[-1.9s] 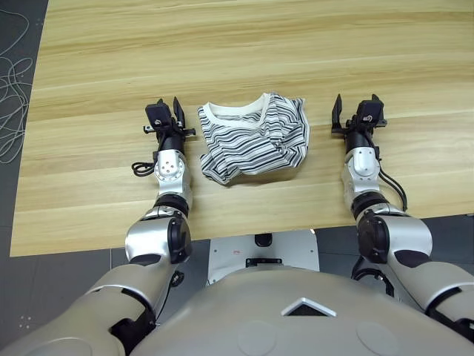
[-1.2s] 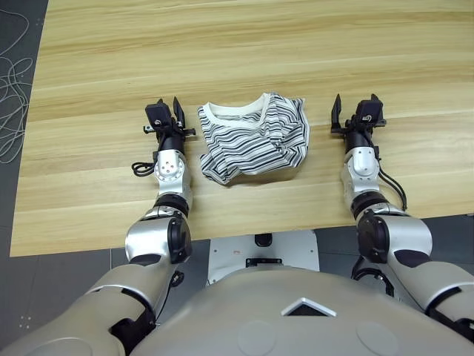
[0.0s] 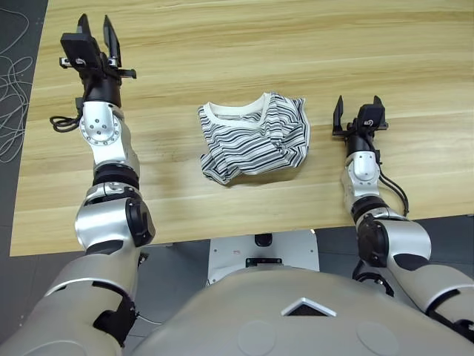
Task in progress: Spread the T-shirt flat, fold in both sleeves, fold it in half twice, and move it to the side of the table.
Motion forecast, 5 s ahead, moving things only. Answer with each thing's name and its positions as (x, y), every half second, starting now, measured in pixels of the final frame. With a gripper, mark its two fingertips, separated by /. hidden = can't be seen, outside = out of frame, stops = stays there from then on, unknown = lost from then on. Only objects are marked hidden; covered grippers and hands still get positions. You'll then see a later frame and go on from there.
black-and-white striped T-shirt: (254, 138) (254, 138) (254, 138) (254, 138) (254, 137) (253, 136) (260, 142) (263, 145) stops
left gripper: (84, 14)/(106, 15) (148, 43)/(169, 55) (194, 78)/(212, 90) (208, 102)/(218, 105) (211, 96)/(218, 99) (214, 90)/(218, 93) (233, 121)/(237, 126) (239, 134)/(243, 140) stops
right gripper: (341, 95)/(376, 96) (341, 94)/(377, 95) (341, 94)/(377, 93) (339, 93)/(375, 92) (338, 92)/(375, 91) (337, 91)/(374, 90) (320, 68)/(361, 38) (301, 75)/(323, 42) (284, 92)/(290, 70) (280, 105)/(284, 87) (277, 95)/(281, 80)

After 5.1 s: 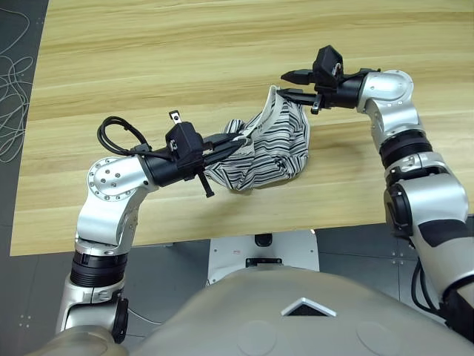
black-and-white striped T-shirt: (263, 145) (263, 147) (263, 147) (263, 146) (263, 144) (264, 135) (261, 106) (261, 88) (264, 122) (266, 184) (262, 86)
left gripper: (241, 134)/(245, 140) (241, 133)/(245, 139) (241, 132)/(245, 138) (239, 131)/(244, 136) (230, 130)/(235, 136) (214, 120)/(219, 126) (221, 39)/(226, 45) (232, 129)/(234, 134) (215, 138)/(215, 145) (172, 158)/(172, 171) outside
right gripper: (276, 91)/(281, 77) (274, 113)/(278, 94) (274, 115)/(279, 94) (277, 107)/(281, 93) (296, 113)/(297, 106) (332, 128)/(332, 119) (300, 52)/(302, 43) (289, 154)/(289, 149) (327, 150)/(327, 142) (385, 165)/(378, 151) outside

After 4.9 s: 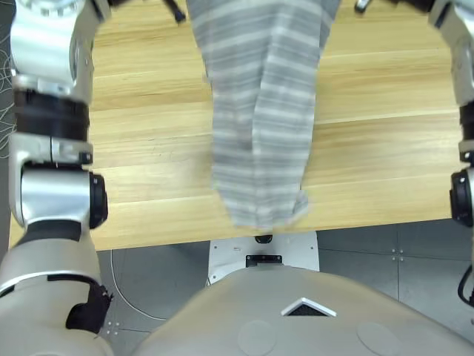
black-and-white striped T-shirt: (262, 85) (262, 88) (264, 112) (264, 117) stops
left gripper: outside (228, 138)/(228, 142) (228, 177)/(228, 180) (243, 169)/(243, 189) (202, 58)/(220, 83) (211, 70)/(224, 93) (199, 70)/(214, 93) (179, 57)/(197, 83) (159, 45)/(181, 72) (175, 141)/(194, 147) (148, 148)/(168, 145)
right gripper: outside (283, 165)/(283, 161) (296, 181)/(295, 178) (306, 199)/(303, 180) (295, 119)/(303, 93) (295, 101)/(306, 77) (296, 121)/(305, 98) (296, 145)/(304, 124) (297, 170)/(302, 150) (301, 165)/(310, 146) (309, 112)/(329, 87)

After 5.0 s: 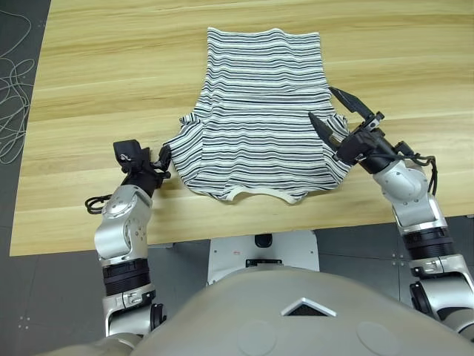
left gripper: (148, 148)/(168, 145) (162, 145)/(173, 143) (171, 139)/(176, 138) (173, 127)/(178, 125) (210, 132)/(214, 133) (219, 155)/(222, 157) (225, 156)/(228, 161) (227, 150)/(238, 166) (194, 73)/(224, 92) (189, 76)/(221, 92) (186, 76)/(218, 91)
right gripper: (309, 112)/(329, 87) (311, 108)/(332, 84) (311, 108)/(332, 83) (310, 111)/(330, 86) (310, 113)/(329, 90) (307, 115)/(326, 92) (306, 116)/(325, 93) (306, 115)/(324, 91) (330, 113)/(353, 103) (357, 149)/(379, 148) (357, 147)/(371, 147)

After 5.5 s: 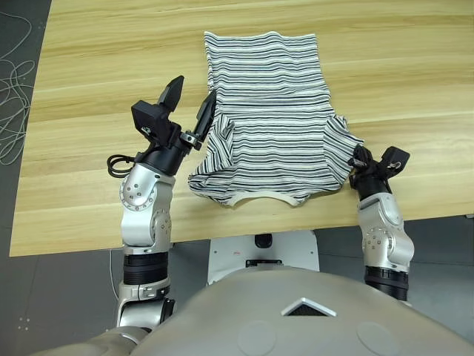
left gripper: (183, 76)/(216, 90) (184, 77)/(216, 91) (185, 79)/(217, 92) (189, 78)/(220, 92) (192, 81)/(223, 93) (178, 99)/(199, 121) (170, 138)/(176, 166) (186, 156)/(185, 180) (197, 153)/(194, 176) (200, 158)/(197, 179) (203, 162)/(200, 183)
right gripper: (358, 145)/(363, 146) (342, 135)/(347, 135) (316, 150)/(320, 149) (300, 168)/(304, 165) (300, 155)/(313, 143) (321, 167)/(335, 145) (343, 191)/(350, 166) (340, 186)/(344, 162) (335, 179)/(337, 156) (334, 179)/(334, 157) (333, 179)/(330, 158)

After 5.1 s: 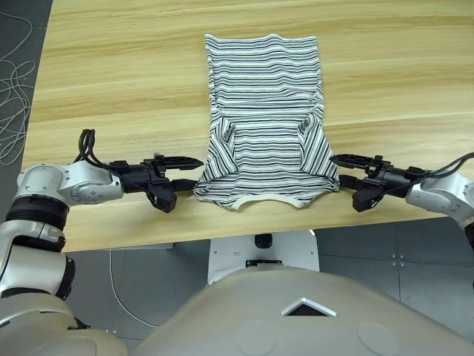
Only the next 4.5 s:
black-and-white striped T-shirt: (266, 125) (267, 124) (267, 124) (267, 124) (267, 124) (267, 124) (267, 124) (265, 154) (263, 144) (261, 134)
left gripper: (204, 163)/(201, 183) (206, 164)/(202, 184) (206, 165)/(202, 185) (206, 168)/(201, 188) (214, 169)/(208, 189) (224, 178)/(218, 191) (221, 184)/(220, 187) (221, 224)/(220, 228) (212, 177)/(213, 183) (203, 131)/(207, 138)
right gripper: (333, 179)/(330, 159) (347, 160)/(355, 136) (342, 178)/(343, 156) (336, 185)/(332, 167) (330, 180)/(327, 172) (326, 179)/(324, 177) (326, 179)/(324, 177) (311, 216)/(309, 211) (313, 177)/(314, 171) (315, 138)/(319, 131)

